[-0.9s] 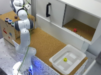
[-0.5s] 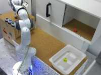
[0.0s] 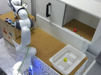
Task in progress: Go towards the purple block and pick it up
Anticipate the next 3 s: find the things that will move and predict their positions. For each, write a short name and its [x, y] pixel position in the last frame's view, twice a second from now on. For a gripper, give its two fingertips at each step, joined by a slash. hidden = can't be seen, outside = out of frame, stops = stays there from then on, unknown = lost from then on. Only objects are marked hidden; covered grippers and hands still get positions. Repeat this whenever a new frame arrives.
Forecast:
gripper: [17, 12]/[16, 15] [17, 13]/[16, 16] [17, 14]/[15, 17] [17, 15]/[16, 16] [17, 14]/[17, 15] [20, 13]/[18, 14] [22, 14]/[20, 15]

